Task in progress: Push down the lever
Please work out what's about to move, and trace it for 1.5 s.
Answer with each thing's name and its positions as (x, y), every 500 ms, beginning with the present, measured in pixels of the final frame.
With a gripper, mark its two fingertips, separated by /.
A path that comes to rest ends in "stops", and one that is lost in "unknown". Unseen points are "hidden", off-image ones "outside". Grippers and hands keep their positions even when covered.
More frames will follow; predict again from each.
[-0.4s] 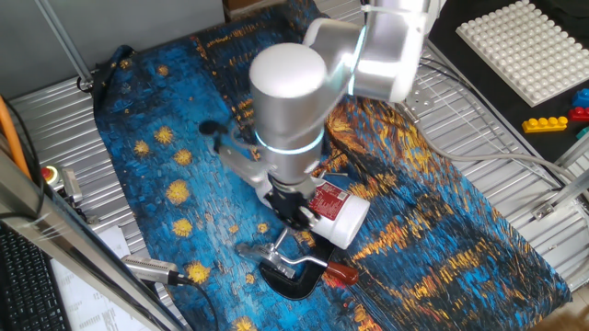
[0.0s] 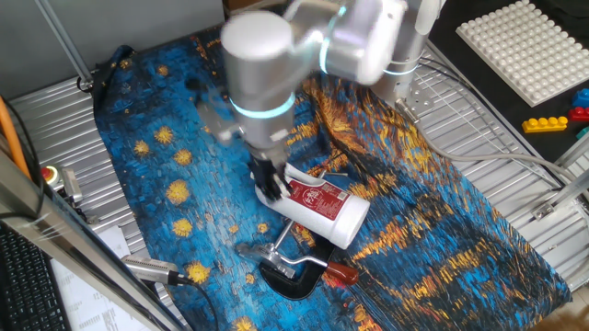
gripper: (268, 194)/(268, 194) (260, 178)/(260, 178) (258, 178)/(258, 178) (254, 168)/(254, 168)

